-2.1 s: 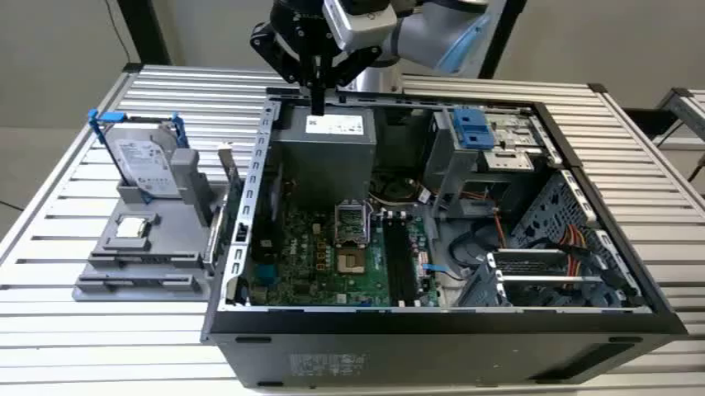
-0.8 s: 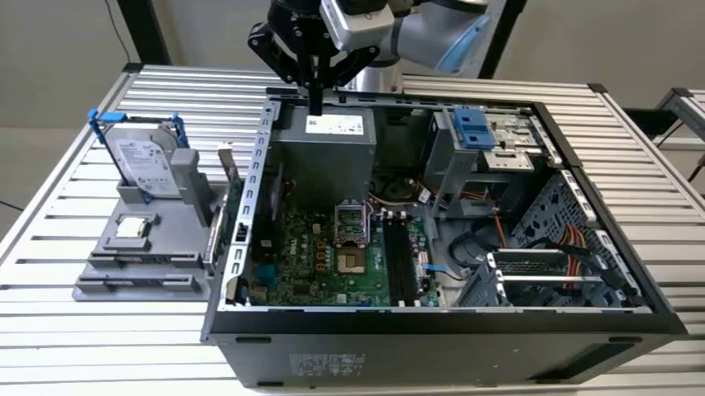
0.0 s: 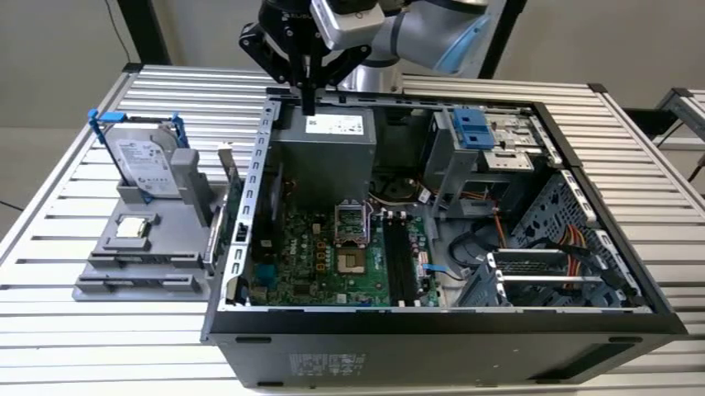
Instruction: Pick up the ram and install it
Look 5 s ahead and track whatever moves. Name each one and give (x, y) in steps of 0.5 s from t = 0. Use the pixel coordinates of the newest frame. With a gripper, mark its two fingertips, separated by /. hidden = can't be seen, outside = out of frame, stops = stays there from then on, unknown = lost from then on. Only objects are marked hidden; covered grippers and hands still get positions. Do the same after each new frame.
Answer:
gripper: (311, 110)/(311, 110) (306, 110)/(306, 110) (301, 110)/(301, 110) (297, 110)/(297, 110) (293, 110)/(293, 110) (288, 110)/(288, 110) (284, 109)/(284, 109) (280, 109)/(280, 109) (276, 109)/(276, 109) (273, 109)/(273, 109) (269, 109)/(269, 109)

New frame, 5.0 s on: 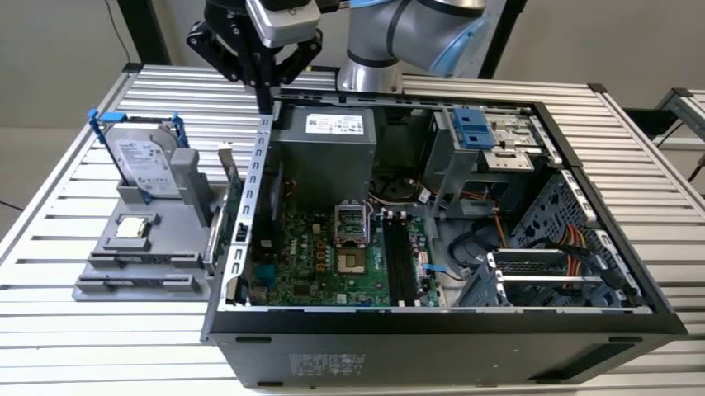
gripper: (269, 109)/(269, 109) (263, 109)/(263, 109) (259, 109)/(259, 109) (254, 108)/(254, 108) (249, 108)/(249, 108) (244, 108)/(244, 108) (238, 108)/(238, 108) (231, 108)/(231, 108) (224, 108)/(224, 108) (218, 107)/(218, 107) (211, 107)/(211, 107)

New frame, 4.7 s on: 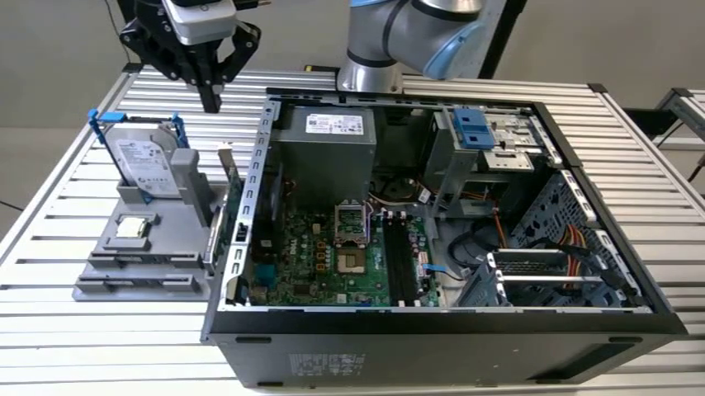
gripper: (215, 107)/(215, 107) (208, 107)/(208, 107) (202, 107)/(202, 107) (195, 107)/(195, 107) (187, 106)/(187, 106) (180, 106)/(180, 106) (173, 106)/(173, 106) (165, 106)/(165, 106) (157, 105)/(157, 105) (149, 105)/(149, 105) (141, 105)/(141, 105)

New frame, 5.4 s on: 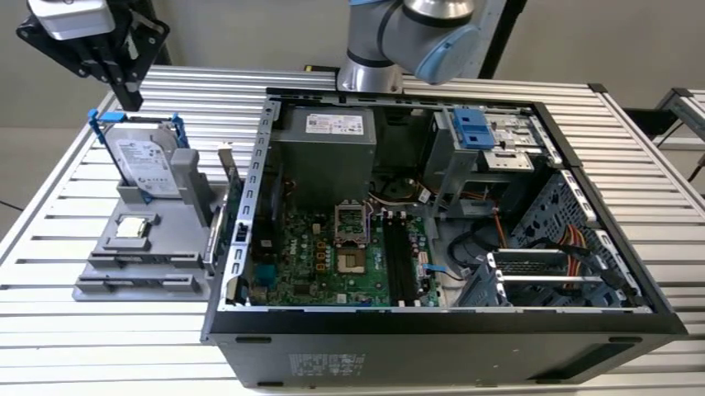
gripper: (134, 105)/(134, 105) (126, 104)/(126, 104) (119, 104)/(119, 104) (112, 104)/(112, 104) (110, 104)/(110, 104) (110, 105)/(110, 105) (109, 107)/(109, 107) stops

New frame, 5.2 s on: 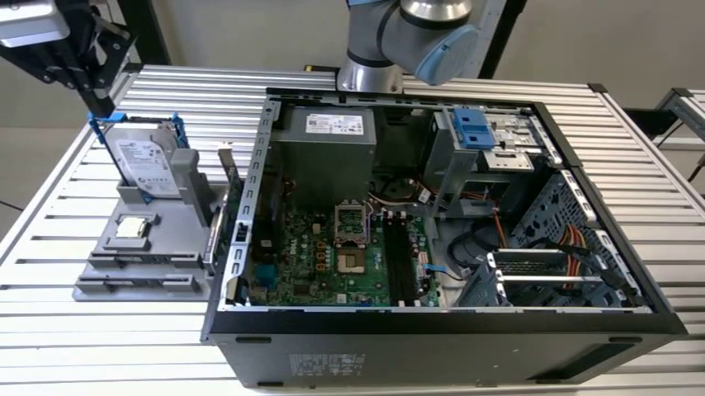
gripper: (105, 111)/(105, 111) (105, 112)/(105, 112) (103, 114)/(103, 114) (102, 116)/(102, 116) (101, 117)/(101, 117) (99, 119)/(99, 119) (98, 120)/(98, 120) (97, 122)/(97, 122) (95, 123)/(95, 123) (94, 125)/(94, 125) (92, 128)/(92, 128)

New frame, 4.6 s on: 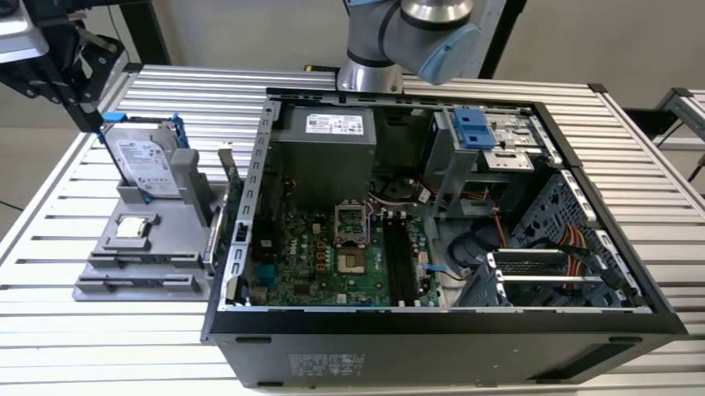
gripper: (94, 125)/(94, 125) (91, 129)/(91, 129) (89, 133)/(89, 133) (86, 137)/(86, 137) (83, 141)/(83, 141) (80, 144)/(80, 144) (77, 147)/(77, 147) (74, 150)/(74, 150) (72, 152)/(72, 152) (70, 155)/(70, 155) (67, 159)/(67, 159)

